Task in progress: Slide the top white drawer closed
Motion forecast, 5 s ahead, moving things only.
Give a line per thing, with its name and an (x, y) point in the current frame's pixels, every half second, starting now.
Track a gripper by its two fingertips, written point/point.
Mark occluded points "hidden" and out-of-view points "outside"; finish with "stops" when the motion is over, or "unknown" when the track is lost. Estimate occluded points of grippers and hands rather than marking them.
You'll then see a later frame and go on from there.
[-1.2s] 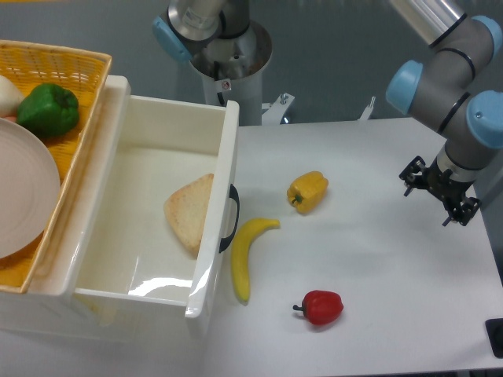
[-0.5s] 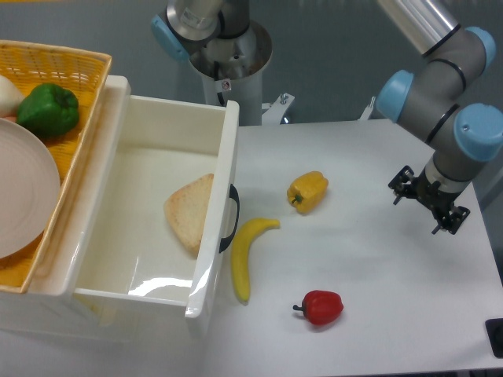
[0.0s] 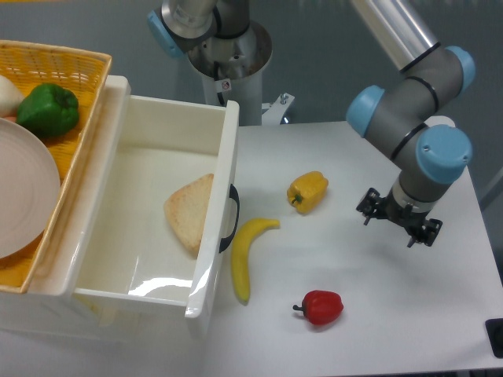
top white drawer: (157, 209) (157, 209) (157, 209) (157, 209) (157, 209) (156, 209) (154, 209) (152, 208) (147, 208) (135, 208) (119, 207)
gripper: (406, 243)/(366, 223) (388, 243)/(345, 232) (347, 237)/(319, 233) (298, 229)/(287, 227) (274, 227)/(271, 226) (262, 221)/(258, 220) (251, 216)/(247, 215) (243, 214)/(240, 212) (237, 210)/(233, 209) (225, 210)/(220, 209) (209, 210)/(204, 209)

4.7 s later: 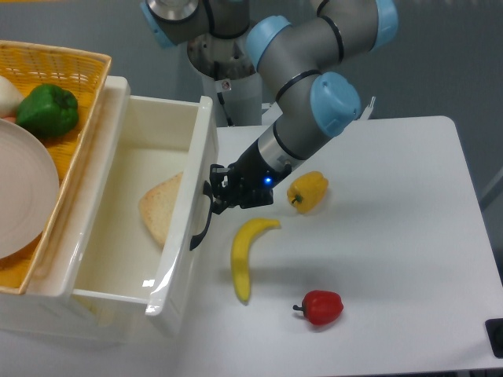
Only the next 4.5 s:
top white drawer: (130, 207) (111, 206) (93, 206) (77, 205) (63, 204) (57, 204) stops
gripper: (218, 210)/(214, 208) (201, 210)/(196, 209) (180, 210)/(175, 208) (165, 209)/(160, 207) (150, 211)/(145, 209) (142, 213)/(137, 211) (207, 223)/(187, 216) (341, 226)/(302, 216) (416, 203)/(373, 186) (464, 217)/(425, 194)

